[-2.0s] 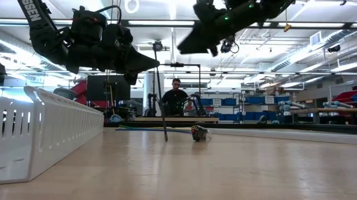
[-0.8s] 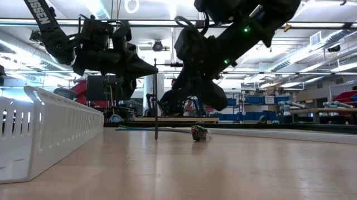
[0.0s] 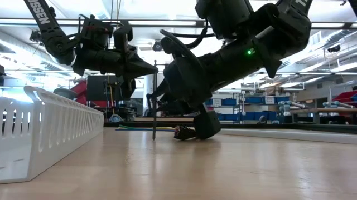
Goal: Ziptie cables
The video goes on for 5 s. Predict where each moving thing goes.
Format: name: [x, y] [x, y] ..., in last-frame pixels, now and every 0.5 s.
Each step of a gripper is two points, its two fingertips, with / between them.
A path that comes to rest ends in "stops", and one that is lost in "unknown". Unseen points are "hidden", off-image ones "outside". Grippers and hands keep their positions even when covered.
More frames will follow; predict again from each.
black zip tie: [155, 99] [153, 93] [151, 82] [149, 75] [150, 75] [155, 77] [155, 78] [156, 79] [156, 79] [155, 79] [154, 83]
robot's left gripper: [158, 69]/[158, 69] [158, 70]/[158, 70] [160, 69]/[160, 69] [163, 71]/[163, 71] [162, 75]/[162, 75] [161, 76]/[161, 76] [161, 73]/[161, 73] [161, 76]/[161, 76] [161, 77]/[161, 77] [161, 77]/[161, 77] [158, 85]/[158, 85]
robot's right gripper: [154, 110]/[150, 99] [151, 114]/[149, 111] [143, 97]/[143, 97] [141, 75]/[141, 75] [139, 69]/[139, 69] [150, 69]/[150, 69] [151, 72]/[151, 72] [151, 73]/[151, 73] [151, 74]/[151, 74] [151, 72]/[151, 72] [149, 68]/[149, 68]

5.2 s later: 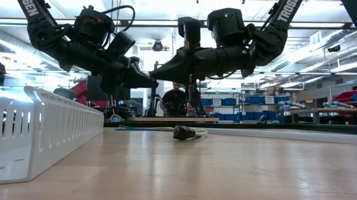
black zip tie: [155, 85] [155, 89] [155, 90] [155, 89] [157, 90] [159, 94] [158, 98] [159, 96] [162, 71] [166, 46] [167, 42]
robot's left gripper: [158, 85]/[158, 85] [156, 89]/[156, 89] [155, 88]/[155, 88] [155, 87]/[155, 88] [157, 82]/[156, 85] [158, 80]/[157, 83] [150, 95]/[150, 97] [152, 91]/[153, 87] [157, 79]/[158, 74] [162, 57]/[163, 51] [160, 56]/[160, 50]
robot's right gripper: [150, 73]/[150, 73] [153, 72]/[153, 72] [155, 79]/[155, 79] [155, 78]/[155, 78] [154, 79]/[154, 79] [154, 79]/[154, 79] [151, 77]/[151, 77] [158, 87]/[158, 87] [159, 64]/[159, 64] [164, 42]/[164, 42] [166, 47]/[166, 47]

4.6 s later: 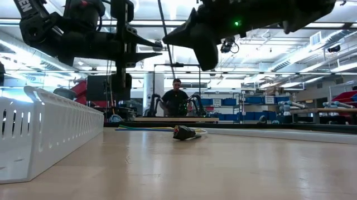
black zip tie: [167, 39] [168, 44] [175, 59] [183, 77] [188, 75] [186, 68] [179, 57] [178, 56] [181, 52] [177, 45] [175, 40]
robot's left gripper: [162, 53]/[163, 47] [157, 66]/[158, 59] [169, 75]/[171, 68] [194, 75]/[195, 69] [189, 74]/[190, 68] [191, 78]/[192, 72] [192, 79]/[194, 73] [193, 79]/[194, 73] [192, 79]/[193, 73] [194, 74]/[194, 68] [193, 77]/[194, 71]
robot's right gripper: [164, 39]/[164, 39] [167, 49]/[167, 49] [168, 62]/[168, 62] [173, 65]/[173, 65] [185, 73]/[185, 73] [181, 64]/[181, 64] [173, 56]/[173, 56] [173, 55]/[173, 55] [177, 55]/[177, 55] stops

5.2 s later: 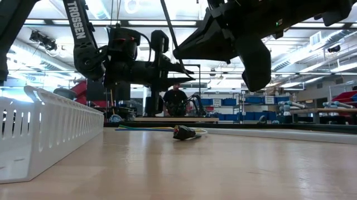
black zip tie: [174, 38] [173, 38] [171, 39] [172, 40] [171, 40] [172, 56] [173, 66] [173, 75] [171, 78] [173, 81] [176, 83]
robot's left gripper: [193, 78]/[194, 73] [193, 81]/[193, 76] [192, 82]/[193, 77] [191, 83]/[192, 80] [191, 83]/[192, 80] [192, 80]/[192, 80] [191, 61]/[191, 61] [180, 64]/[180, 64] [177, 67]/[177, 67] stops
robot's right gripper: [175, 52]/[175, 52] [169, 48]/[169, 48] [170, 48]/[170, 48] [171, 47]/[171, 47] [170, 47]/[170, 47] [168, 56]/[168, 56] [168, 58]/[168, 58] [168, 74]/[168, 74] [166, 76]/[166, 76] [166, 79]/[166, 79] [171, 80]/[171, 80]

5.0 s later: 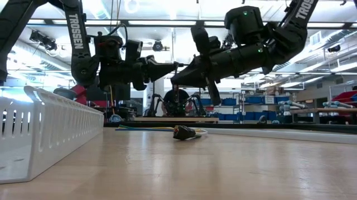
black zip tie: [176, 83] [176, 83] [177, 83] [177, 83] [177, 83] [177, 84] [176, 92] [177, 95] [177, 96] [174, 97] [155, 85]
robot's left gripper: [177, 66]/[177, 66] [177, 68]/[177, 68] [180, 65]/[180, 65] [180, 69]/[180, 69] [180, 69]/[180, 69] [179, 69]/[179, 69] [179, 78]/[179, 78] [179, 83]/[179, 83] [180, 84]/[180, 84] [179, 85]/[179, 85] [158, 74]/[158, 74]
robot's right gripper: [171, 80]/[171, 80] [171, 80]/[171, 80] [171, 80]/[171, 80] [171, 79]/[171, 79] [171, 81]/[171, 81] [172, 83]/[172, 83] [174, 87]/[174, 87] [176, 84]/[176, 84] [175, 81]/[175, 81] [175, 79]/[175, 85] [191, 64]/[190, 71]

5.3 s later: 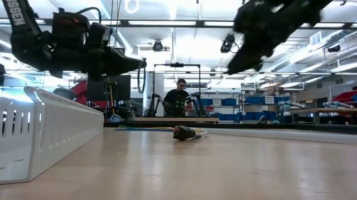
black zip tie: [142, 76] [139, 79] [137, 83] [136, 85] [136, 87] [136, 87] [135, 87] [145, 89] [166, 91] [176, 91] [182, 92]
multicolored cable bundle with black connector: [170, 132] [170, 132] [170, 132] [170, 126] [170, 111] [216, 83] [238, 99] [233, 112] [224, 113] stops
robot's left gripper: [146, 64]/[146, 64] [145, 68]/[145, 68] [144, 71]/[144, 71] [144, 74]/[144, 74] [143, 74]/[143, 74] [143, 76]/[143, 76] [143, 75]/[143, 75] [148, 80]/[148, 80] [178, 78]/[178, 78] [188, 75]/[188, 75] [188, 78]/[188, 78]
robot's right gripper: [229, 67]/[228, 71] [218, 89]/[218, 90] [199, 111]/[194, 109] [196, 139]/[190, 135] [168, 86]/[168, 86] [217, 36]/[217, 36] [219, 62]/[219, 62] [186, 89]/[186, 89] [183, 92]/[183, 92] [187, 97]/[187, 97] [183, 95]/[183, 95]

